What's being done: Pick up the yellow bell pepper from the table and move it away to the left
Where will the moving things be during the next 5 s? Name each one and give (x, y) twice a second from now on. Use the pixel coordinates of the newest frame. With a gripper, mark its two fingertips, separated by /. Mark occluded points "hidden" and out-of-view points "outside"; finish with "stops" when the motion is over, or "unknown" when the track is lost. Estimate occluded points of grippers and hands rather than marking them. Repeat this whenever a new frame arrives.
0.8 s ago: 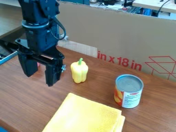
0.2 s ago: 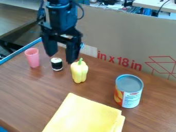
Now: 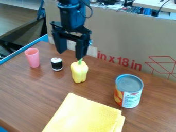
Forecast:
yellow bell pepper: (79, 71) (79, 71) (80, 72) (81, 72) (83, 76) (49, 75) hidden hidden hidden hidden hidden
black robot gripper: (62, 52)/(79, 59) (70, 57)/(85, 63) (75, 61)/(89, 67) (77, 64)/(87, 68) (80, 67)/(83, 69) (47, 65)/(51, 66) outside outside outside outside outside

